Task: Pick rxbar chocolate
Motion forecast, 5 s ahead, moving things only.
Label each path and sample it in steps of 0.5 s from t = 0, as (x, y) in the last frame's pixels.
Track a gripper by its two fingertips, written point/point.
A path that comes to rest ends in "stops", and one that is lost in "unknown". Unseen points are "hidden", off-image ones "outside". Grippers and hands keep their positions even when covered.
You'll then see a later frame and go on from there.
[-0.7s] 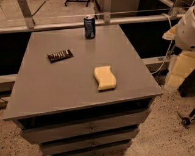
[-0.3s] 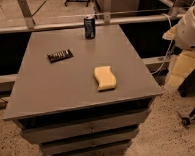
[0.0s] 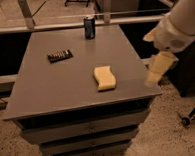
robot gripper: (150, 85)/(144, 39) (118, 73)/(115, 35) (102, 67)/(100, 32) (93, 63)/(93, 30) (81, 61)/(83, 30) (67, 59)/(70, 32) (60, 61)/(63, 36) (59, 63)/(62, 43) (58, 63)/(60, 47) (57, 61)/(59, 49) (57, 60)/(58, 51)

